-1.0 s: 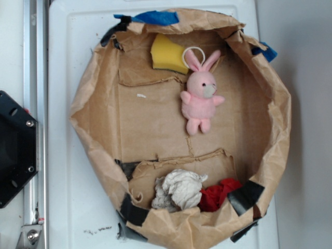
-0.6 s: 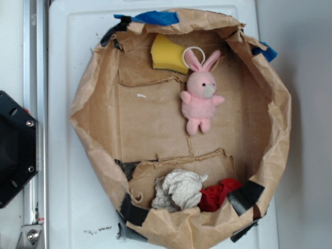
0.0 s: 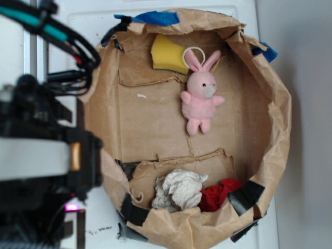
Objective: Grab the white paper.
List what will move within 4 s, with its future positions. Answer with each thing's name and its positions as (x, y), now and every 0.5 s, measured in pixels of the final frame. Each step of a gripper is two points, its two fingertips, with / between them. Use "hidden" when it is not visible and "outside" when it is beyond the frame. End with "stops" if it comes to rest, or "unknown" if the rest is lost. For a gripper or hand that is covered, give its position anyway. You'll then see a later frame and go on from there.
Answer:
crumpled white paper: (179, 191) (179, 191) (179, 191) (179, 192) (179, 192) (180, 192) (186, 182) (191, 170) hidden
robot's right gripper: (76, 129)/(79, 212) (138, 110)/(148, 172) (133, 102)/(149, 159) (146, 108)/(156, 160) (160, 137)/(158, 190) (168, 155)/(165, 205) (175, 161)/(175, 202) (175, 158)/(176, 183) (167, 113)/(174, 139)

